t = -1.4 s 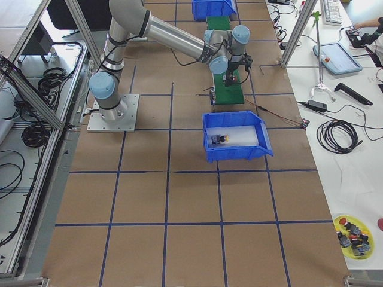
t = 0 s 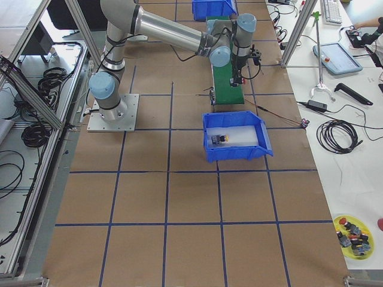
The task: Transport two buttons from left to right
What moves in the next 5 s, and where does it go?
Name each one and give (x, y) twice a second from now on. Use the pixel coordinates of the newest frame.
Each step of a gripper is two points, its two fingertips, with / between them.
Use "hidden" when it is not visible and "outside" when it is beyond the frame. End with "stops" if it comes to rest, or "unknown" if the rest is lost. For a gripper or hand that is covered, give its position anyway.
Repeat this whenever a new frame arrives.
red-capped push button: (237, 81) (240, 99) (243, 116) (244, 126) (243, 130) (242, 133) (241, 135) stops
robot's right gripper: (233, 81)/(234, 86) (240, 101)/(241, 107) (242, 116)/(243, 123) (241, 125)/(242, 131) (239, 129)/(241, 136) (236, 131)/(238, 137) (236, 133)/(237, 139) (236, 133)/(238, 140) (239, 127)/(242, 141) (243, 119)/(247, 134) (245, 96)/(250, 111)

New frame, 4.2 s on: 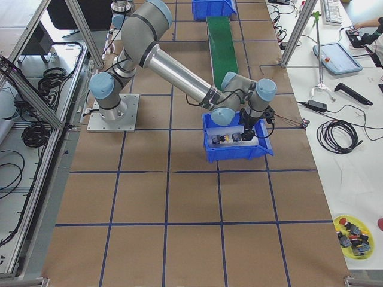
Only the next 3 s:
robot's right gripper: (241, 124)/(244, 139) (245, 111)/(249, 127) (240, 83)/(244, 98) (224, 44)/(225, 57) (212, 31)/(212, 44) (208, 31)/(208, 42) (208, 30)/(208, 42)

